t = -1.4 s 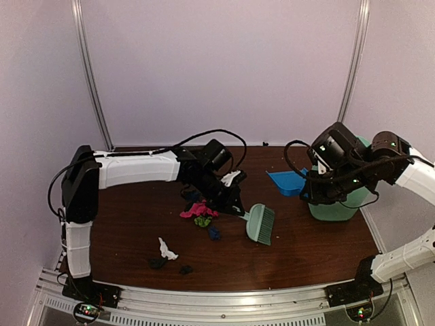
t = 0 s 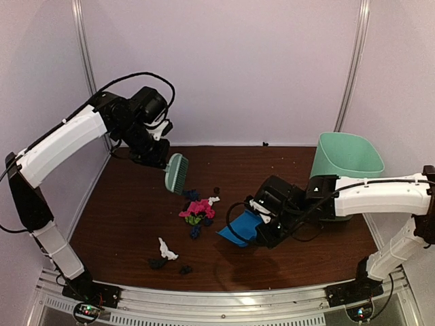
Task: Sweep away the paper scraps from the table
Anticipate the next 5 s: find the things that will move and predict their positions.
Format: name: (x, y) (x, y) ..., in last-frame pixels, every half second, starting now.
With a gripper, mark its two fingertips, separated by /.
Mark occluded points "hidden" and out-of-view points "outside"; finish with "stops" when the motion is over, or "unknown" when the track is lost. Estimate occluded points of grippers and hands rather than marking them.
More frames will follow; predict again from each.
green hand brush: (175, 173) (163, 191) (169, 206) (188, 221) (192, 221) (188, 213) (172, 200) (153, 196) (146, 203) (146, 204) (146, 200)
blue dustpan: (243, 229) (230, 238) (220, 239) (215, 240) (215, 242) (217, 243) (218, 238) (218, 227) (222, 208) (227, 178) (254, 144)
pink paper scrap: (193, 209) (193, 209) (193, 209) (210, 218) (215, 227) (219, 230) (221, 227) (222, 216) (226, 199) (234, 167) (262, 135)
pink paper scrap: (205, 209) (205, 209) (205, 209) (214, 209) (219, 210) (221, 212) (220, 213) (218, 213) hidden (219, 213) (220, 213)
green paper scrap: (194, 219) (194, 219) (194, 219) (206, 230) (212, 237) (216, 240) (219, 237) (220, 226) (223, 208) (227, 177) (254, 142)
dark blue paper scrap: (196, 232) (196, 232) (196, 232) (198, 237) (214, 244) (224, 247) (227, 243) (227, 233) (224, 217) (222, 185) (245, 146)
dark blue paper scrap: (207, 222) (207, 222) (207, 222) (219, 227) (226, 233) (231, 235) (233, 233) (235, 223) (239, 206) (244, 178) (254, 154)
small black paper scrap: (201, 214) (201, 214) (201, 214) hidden (211, 223) (211, 223) (211, 223) hidden hidden (210, 223) (210, 223)
robot's left gripper: (165, 168)/(165, 168) (154, 187)/(154, 187) (162, 201)/(162, 201) (180, 214)/(180, 214) (184, 214)/(184, 214) (176, 204)/(176, 204) (160, 186)/(160, 186) (139, 193)/(139, 193) (135, 205)/(135, 205) (134, 209)/(134, 209) (133, 205)/(133, 205)
robot's right gripper: (259, 240)/(262, 238) (245, 249)/(248, 246) (236, 250)/(239, 247) (232, 248)/(235, 246) (231, 250)/(234, 248) (234, 251)/(237, 249) (236, 252)/(239, 249) (236, 240)/(239, 237) (241, 228)/(244, 225) (238, 192)/(242, 190) (264, 158)/(268, 158)

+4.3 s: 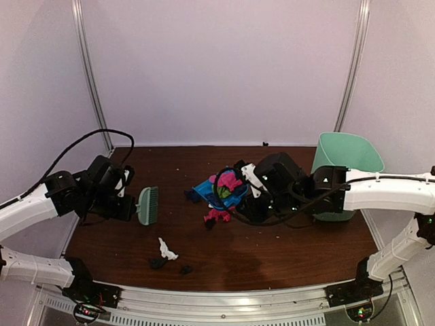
green hand brush: (145, 206) (146, 200) (146, 200) (146, 201) (146, 202) (147, 201) (148, 203) (146, 199) (136, 237) (145, 249) (157, 253)
blue dustpan: (221, 192) (238, 151) (284, 130) (312, 129) (327, 128) (334, 117) (343, 114) (345, 112) (345, 102) (334, 105) (320, 113)
pink paper scrap: (227, 180) (247, 142) (293, 120) (321, 122) (337, 123) (344, 119) (341, 149) hidden hidden hidden hidden
green paper scrap: (222, 192) (238, 150) (287, 127) (314, 126) (330, 124) (339, 119) (345, 143) hidden hidden hidden hidden
dark blue paper scrap: (217, 200) (230, 156) (276, 128) (305, 125) (320, 123) hidden hidden hidden hidden hidden hidden
dark blue paper scrap: (239, 190) (253, 154) hidden hidden hidden hidden hidden hidden hidden hidden hidden
long white paper scrap: (167, 250) (167, 250) (167, 250) (167, 250) (167, 250) (167, 250) (167, 250) (167, 250) (167, 250) (171, 248) (179, 244)
large black paper scrap: (158, 263) (158, 263) (158, 263) (158, 263) (158, 263) (158, 263) (158, 263) (158, 263) (158, 263) (165, 260) (179, 256)
robot's left gripper: (134, 209)/(134, 209) (133, 205)/(133, 205) (133, 205)/(133, 205) (134, 206)/(134, 206) (134, 206)/(134, 206) (135, 206)/(135, 206) (136, 208)/(136, 208) (132, 200)/(132, 200) (123, 231)/(123, 231) (126, 246)/(126, 246) (140, 243)/(140, 243)
robot's right gripper: (238, 208)/(242, 206) (253, 168)/(257, 167) (295, 143)/(299, 144) (325, 140)/(329, 142) (331, 139)/(334, 142) (339, 125)/(340, 129) (344, 121)/(343, 126) (348, 117)/(345, 121) (347, 108)/(345, 113) (333, 115)/(333, 120) (323, 121)/(323, 126)

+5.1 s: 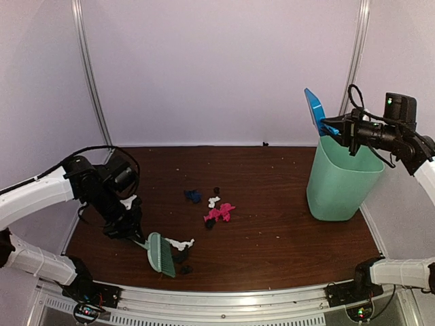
green hand brush: (158, 253) (173, 218) (160, 231) (165, 253) (171, 251) (183, 214) (175, 192) (167, 194) (168, 197) (173, 201) (184, 207)
blue dustpan: (318, 114) (313, 118) (307, 125) (301, 131) (300, 133) (291, 134) (269, 153) (257, 187) (257, 215) (244, 220) (231, 217)
long white paper scrap: (180, 244) (197, 227) (199, 223) (199, 223) (199, 223) (203, 215) stops
large black paper scrap: (181, 255) (193, 234) (196, 228) (196, 228) (196, 228) (199, 216) stops
small black paper scrap: (186, 270) (186, 270) (186, 270) (186, 270) (189, 265) hidden (193, 219) stops
robot's left gripper: (143, 242)/(143, 242) (162, 198)/(162, 198) (137, 222)/(137, 222) (140, 246)/(140, 246) (152, 242)/(152, 242) (169, 209)/(169, 209) (159, 186)/(159, 186) (156, 186)/(156, 186) (160, 190)/(160, 190) (166, 194)/(166, 194) (176, 199)/(176, 199)
robot's right gripper: (322, 122)/(322, 127) (318, 127)/(319, 132) (312, 135)/(313, 139) (306, 141)/(307, 145) (305, 144)/(307, 148) (302, 146)/(304, 150) (277, 163)/(280, 165) (271, 196)/(275, 196) (273, 222)/(276, 220) (262, 226)/(264, 224) (250, 224)/(252, 221)

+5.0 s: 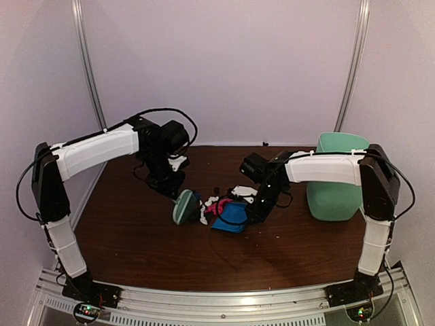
green hand brush: (184, 206) (194, 212) (194, 220) (187, 219) (178, 199) (167, 194) (156, 198) (155, 205) stops
blue dustpan: (232, 217) (222, 223) (220, 225) (219, 225) (219, 221) (219, 205) (227, 182) (248, 147) (282, 126) (321, 121) (329, 128)
pink paper scrap: (218, 206) (215, 206) (217, 209) (218, 210) (220, 203) (224, 188) (235, 167) (262, 137) (300, 119) (340, 118) (340, 127)
long white paper scrap: (203, 213) (214, 217) (218, 222) (219, 222) (219, 217) (220, 204) (228, 181) (251, 148) (286, 126) (328, 121) (335, 128)
large black paper scrap: (197, 213) (207, 220) (211, 225) (212, 225) (212, 221) (212, 206) (219, 183) (242, 149) (277, 126) (319, 119) (329, 125)
small black paper scrap: (193, 219) (203, 225) (208, 230) (210, 231) (211, 226) (210, 212) (217, 189) (238, 154) (272, 129) (316, 119) (322, 124)
small black paper scrap: (209, 217) (217, 214) (220, 217) (222, 218) (222, 213) (223, 199) (232, 177) (258, 148) (295, 130) hidden hidden
robot's left gripper: (175, 199)/(175, 199) (185, 204)/(185, 204) (186, 211)/(186, 211) (173, 208)/(173, 208) (165, 192)/(165, 192) (155, 190)/(155, 190) (142, 199)/(142, 199) (141, 209)/(141, 209) stops
robot's right gripper: (251, 223)/(252, 221) (240, 228)/(242, 225) (236, 232)/(238, 229) (236, 235)/(238, 233) (236, 232)/(238, 229) (236, 221)/(239, 219) (242, 202)/(246, 200) (259, 169)/(263, 168) (287, 144)/(292, 144) (333, 136)/(337, 138) (333, 143)/(336, 146)

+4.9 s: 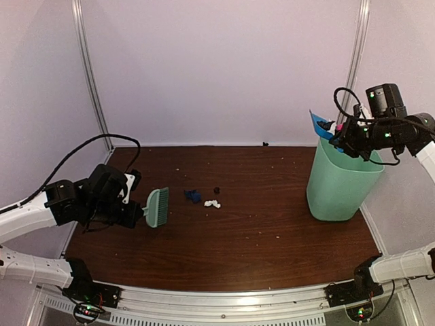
green hand brush: (155, 208) (155, 208) (156, 207) (156, 208) (156, 208) (176, 180) (214, 164) (218, 177) (201, 191) (182, 196) (166, 169)
blue dustpan: (326, 129) (338, 126) (347, 111) (359, 107) (368, 104) (355, 92) (344, 106) (342, 115) (336, 120) (321, 123) (272, 147)
pink paper scrap: (340, 127) hidden (352, 135) hidden hidden hidden hidden hidden hidden hidden hidden
dark blue paper scrap: (192, 196) (192, 196) (192, 196) (192, 196) (192, 196) (192, 196) (192, 196) (192, 196) hidden hidden (181, 200)
long white paper scrap: (332, 128) (345, 127) hidden hidden hidden hidden hidden hidden hidden hidden hidden
small white paper scrap: (213, 204) (213, 204) (213, 204) (213, 204) (213, 204) (213, 204) (213, 204) (213, 204) (205, 210) (192, 217) (186, 219)
large black paper scrap: (325, 125) (340, 124) hidden hidden hidden hidden hidden hidden hidden hidden hidden
tiny black paper ball: (217, 191) (217, 191) (217, 191) (217, 191) (217, 191) (217, 191) (217, 191) (217, 191) hidden hidden (185, 211)
robot's left gripper: (141, 212)/(141, 212) (141, 212)/(141, 212) (142, 212)/(142, 212) (142, 212)/(142, 212) (143, 213)/(143, 213) (156, 188)/(156, 188) (202, 160)/(202, 160) (207, 176)/(207, 176) (187, 186)/(187, 186) (166, 195)/(166, 195) (149, 163)/(149, 163)
robot's right gripper: (332, 141)/(335, 144) (341, 137)/(343, 141) (348, 119)/(347, 123) (358, 113)/(356, 118) (369, 110)/(366, 114) (355, 99)/(353, 103) (344, 116)/(344, 121) (344, 126)/(345, 131) (341, 132)/(342, 136) (331, 135)/(331, 140) (274, 153)/(278, 156)

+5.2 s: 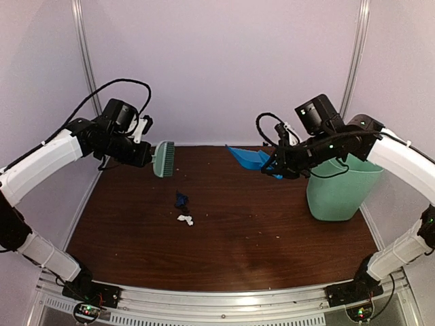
green hand brush: (162, 159) (171, 168) (178, 195) (177, 209) (177, 213) (179, 216) (181, 220) (186, 225) (189, 226) (185, 215) (168, 184)
blue dustpan: (253, 160) (253, 194) (253, 201) (244, 215) (223, 245) (218, 253) (215, 248) (212, 246) (211, 246) (208, 243) (202, 234)
dark blue paper scrap: (181, 200) (181, 200) (181, 205) (182, 219) (184, 225) (187, 229) (190, 234) (196, 240) (201, 243) (199, 241) (189, 233)
small white paper scrap: (186, 219) (186, 219) (186, 221) (191, 230) (195, 235) (197, 237) (202, 240) (209, 243) (213, 246) (214, 245) (207, 237)
tiny black paper ball: (185, 211) (185, 211) (186, 213) (192, 224) (194, 228) (196, 230) (199, 234) (203, 238) (207, 242) (206, 241) (198, 236)
robot's left gripper: (149, 159)/(149, 159) (159, 167)/(159, 167) (166, 192)/(166, 192) (163, 206)/(163, 206) (162, 209)/(162, 209) (163, 211)/(163, 211) (166, 216)/(166, 216) (169, 218)/(169, 218) (172, 220)/(172, 220) (170, 210)/(170, 210) (150, 186)/(150, 186)
robot's right gripper: (264, 170)/(267, 172) (265, 205)/(269, 205) (268, 212)/(272, 212) (257, 229)/(261, 228) (241, 256)/(244, 254) (236, 263)/(239, 261) (233, 259)/(236, 257) (229, 258)/(232, 256) (228, 259)/(231, 257) (227, 258)/(230, 255) (221, 251)/(224, 248)

